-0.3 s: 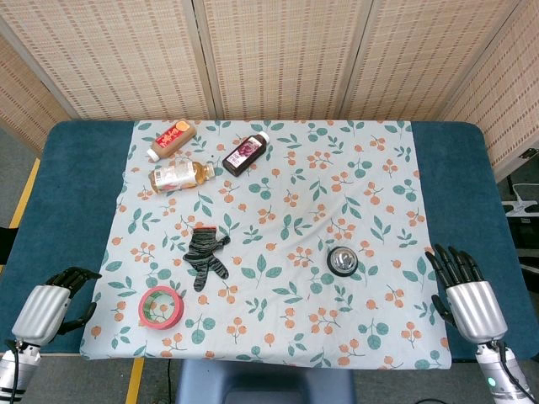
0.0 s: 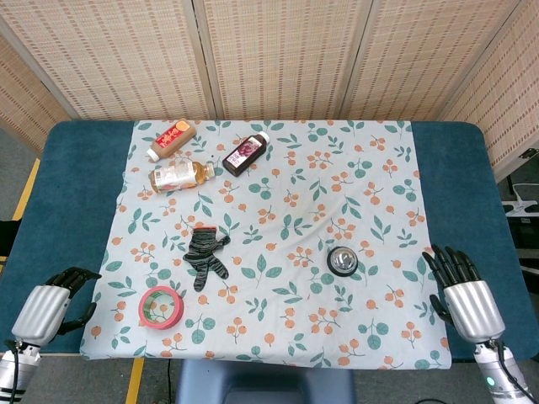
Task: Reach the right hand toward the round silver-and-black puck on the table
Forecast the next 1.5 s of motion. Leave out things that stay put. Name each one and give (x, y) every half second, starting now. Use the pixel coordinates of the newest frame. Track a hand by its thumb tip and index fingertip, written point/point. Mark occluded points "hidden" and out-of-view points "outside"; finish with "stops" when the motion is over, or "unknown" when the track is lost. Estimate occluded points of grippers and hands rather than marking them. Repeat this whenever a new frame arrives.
right robot hand: (432, 295)/(423, 253) (392, 286)/(369, 252) (358, 268)/(339, 243) (357, 264)/(339, 238)

